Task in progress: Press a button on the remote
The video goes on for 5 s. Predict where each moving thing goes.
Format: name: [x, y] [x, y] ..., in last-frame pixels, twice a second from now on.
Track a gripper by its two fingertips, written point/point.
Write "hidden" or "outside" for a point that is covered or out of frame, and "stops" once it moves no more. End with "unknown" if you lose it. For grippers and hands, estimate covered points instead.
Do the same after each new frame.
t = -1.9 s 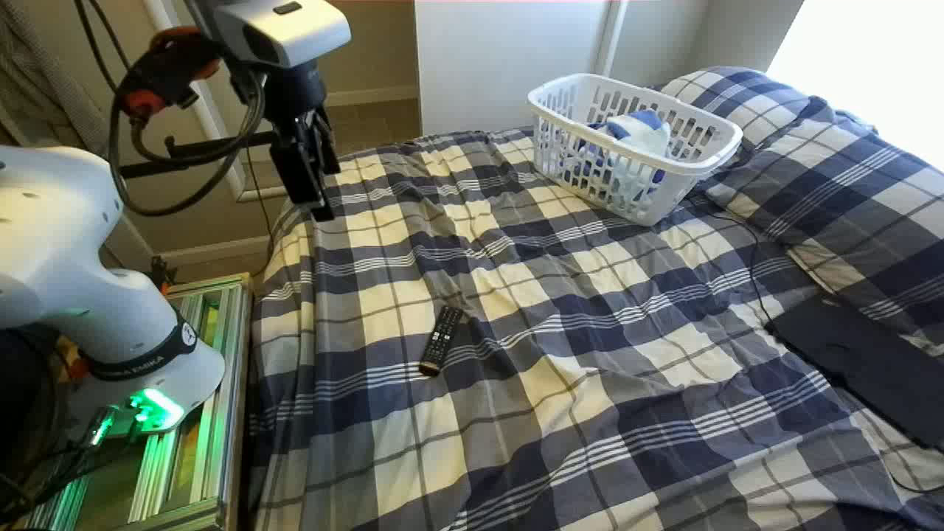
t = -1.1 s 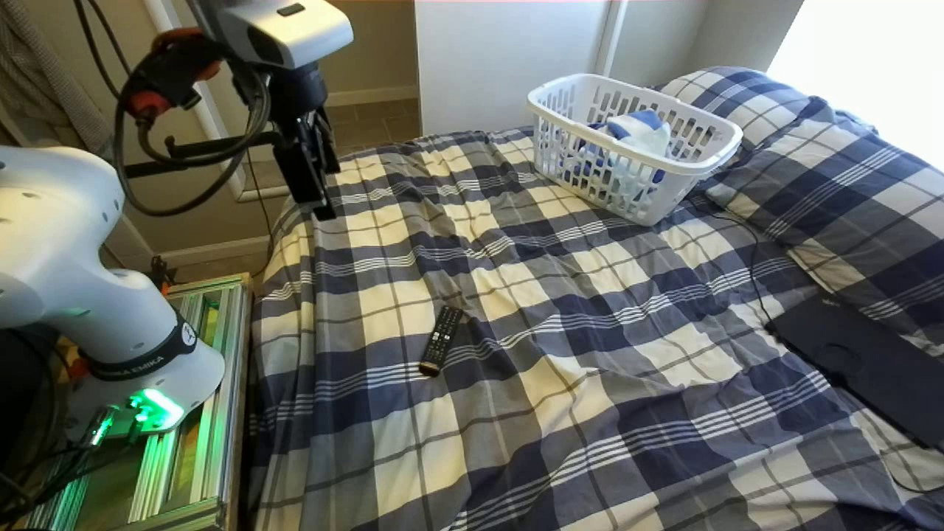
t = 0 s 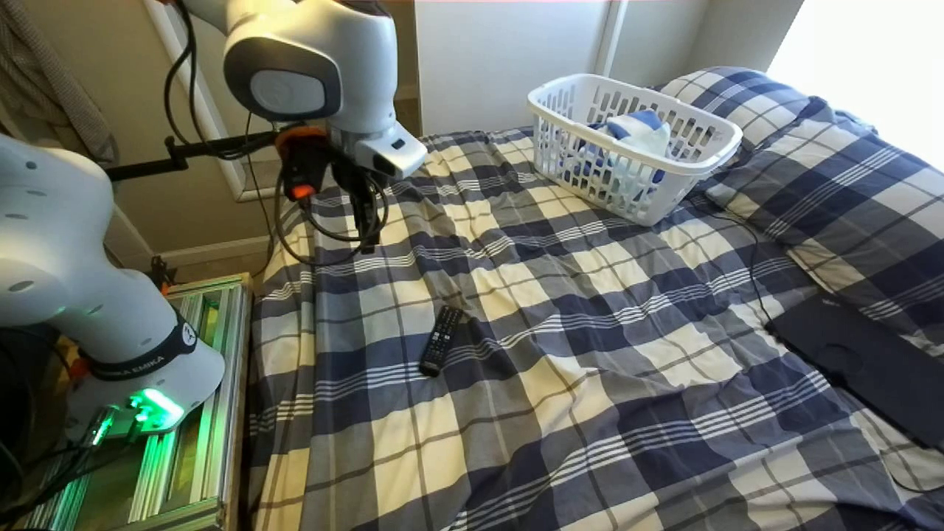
gripper: [369, 252]/[363, 228] [396, 262]/[395, 257] [407, 277]/[407, 276] [416, 287]/[416, 287] [416, 287]/[416, 287] [430, 297]/[430, 297] [440, 302]/[440, 301] [442, 306]/[442, 306] [446, 306]/[446, 306] [446, 310]/[446, 310] [449, 314]/[449, 314]

